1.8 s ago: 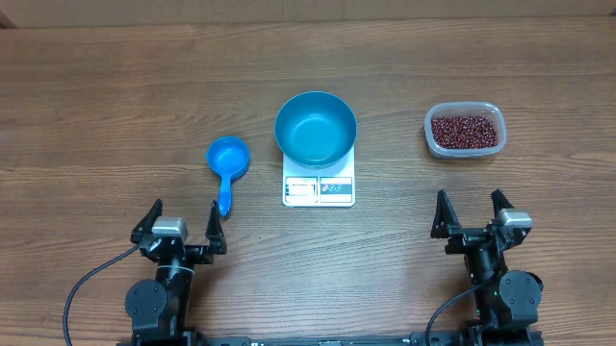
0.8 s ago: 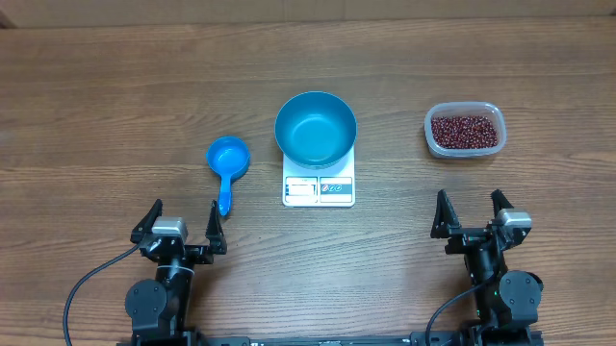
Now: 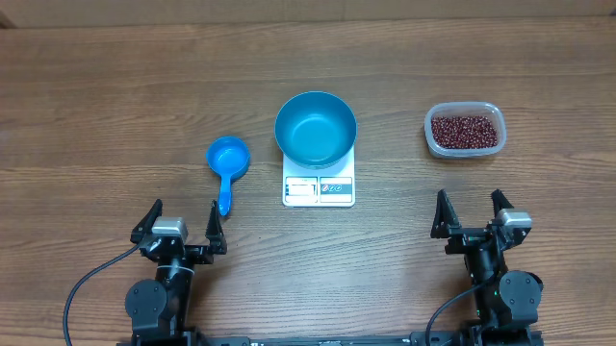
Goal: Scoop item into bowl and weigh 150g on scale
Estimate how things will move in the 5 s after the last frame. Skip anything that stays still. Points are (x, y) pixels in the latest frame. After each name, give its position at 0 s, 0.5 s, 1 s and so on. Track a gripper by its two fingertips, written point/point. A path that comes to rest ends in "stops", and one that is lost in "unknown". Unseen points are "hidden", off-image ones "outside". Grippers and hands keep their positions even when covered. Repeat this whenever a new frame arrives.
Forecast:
robot's left gripper: (163, 202)/(215, 203) (163, 202)/(215, 203) (163, 202)/(215, 203) (163, 202)/(215, 203) (163, 202)/(215, 203) (163, 202)/(215, 203) (164, 202)/(215, 203) (157, 210)/(209, 209) (148, 185)/(202, 181) (145, 145)/(198, 141) (165, 150)/(211, 145)

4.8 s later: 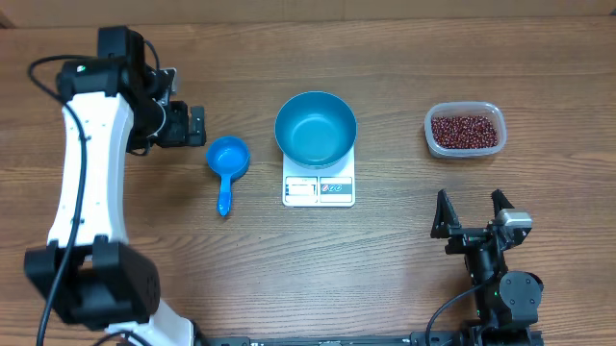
robot's left gripper: (157, 144)/(206, 139) (172, 154)/(216, 148) (175, 137)/(219, 138) (181, 131)/(224, 134) (187, 146)/(229, 153) (191, 149)/(231, 156) (194, 149)/(234, 156) (195, 155)/(235, 162) (198, 157)/(232, 163) (205, 158)/(226, 162) (212, 159)/(219, 160)

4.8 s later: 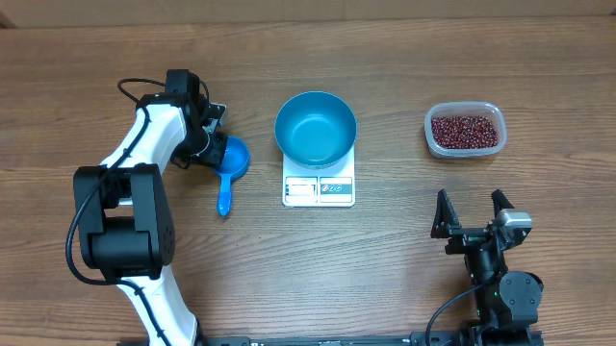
blue measuring scoop: (227, 167) (226, 169) (224, 158) (212, 106) (226, 96) (264, 123) (300, 135) (300, 134) (300, 134) (302, 130) (324, 111)
robot's left gripper: (209, 159)/(222, 161) (215, 160)/(216, 160) (215, 162)/(215, 162) (195, 92)/(195, 92) (201, 108)/(202, 107) (246, 144)/(246, 144) (271, 154)/(271, 154) (271, 154)/(271, 154) (271, 154)/(271, 154) (278, 156)/(278, 156) (307, 140)/(307, 140)
robot's right gripper: (444, 192)/(494, 192) (444, 192)/(494, 192) (444, 192)/(494, 192) (444, 192)/(494, 192) (444, 192)/(494, 192) (444, 192)/(494, 192) (444, 192)/(494, 192) (453, 185)/(499, 185) (466, 188)/(510, 184) (418, 140)/(441, 152) (381, 109)/(394, 121)

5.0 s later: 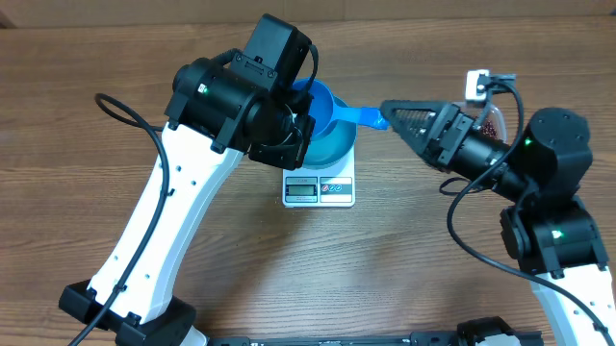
blue measuring scoop: (324, 111) (339, 114) (348, 116) (350, 116) (349, 114) (348, 113) (348, 114) (349, 117) (350, 119) (362, 118) (386, 133)
robot's left gripper: (307, 140)/(307, 140) (322, 146)/(322, 146) (328, 148)/(328, 148) (328, 148)/(329, 148) (327, 145)/(327, 145) (327, 144)/(327, 144) (324, 145)/(324, 144) (323, 145)/(323, 144) (313, 174)/(331, 115) (310, 165)/(333, 106) (266, 139)/(321, 108)
robot's right gripper: (381, 109)/(394, 121) (361, 116)/(374, 126) (369, 114)/(374, 119) (371, 116)/(373, 119) (372, 119)/(373, 119) (372, 118)/(373, 119) (371, 116)/(375, 119) (374, 117)/(374, 117) (375, 117)/(375, 117) (387, 119)/(387, 119) (404, 132)/(404, 132)

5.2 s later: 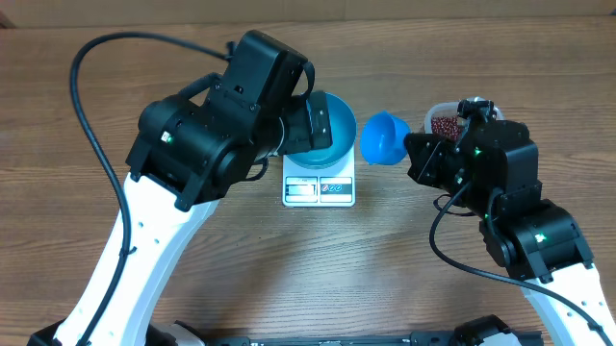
blue measuring scoop: (397, 140) (428, 152) (470, 148) (477, 150) (483, 152) (484, 146) (471, 141) (467, 140) stops
robot's left gripper: (259, 128)/(322, 118) (262, 134)/(321, 144) (271, 134)/(327, 144) (308, 156)/(331, 167) (289, 167)/(289, 168) (306, 201)/(306, 201) (322, 201)/(322, 201) (328, 195)/(328, 195) stops
robot's right gripper: (410, 140)/(410, 140) (439, 147)/(439, 147) (476, 146)/(476, 146) (483, 150)/(483, 150) (490, 151)/(490, 151) (491, 145)/(491, 145) (474, 137)/(474, 137) stops

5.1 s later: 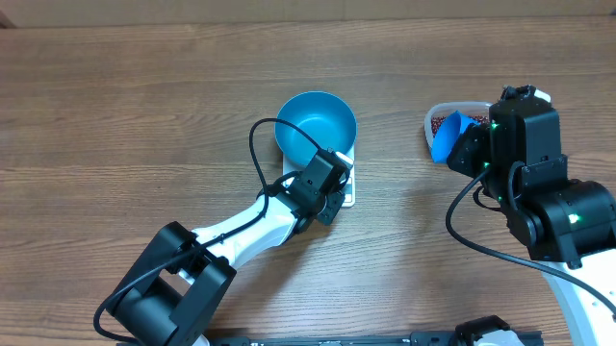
robot's left gripper: (326, 192)/(326, 192) (326, 187)/(327, 187) (325, 186)/(325, 186) (324, 186)/(324, 186) (325, 185)/(325, 185) (326, 184)/(326, 184) (325, 185)/(326, 185) (325, 186)/(325, 186) (319, 185)/(320, 186) (312, 190)/(318, 193) (314, 187)/(314, 188)

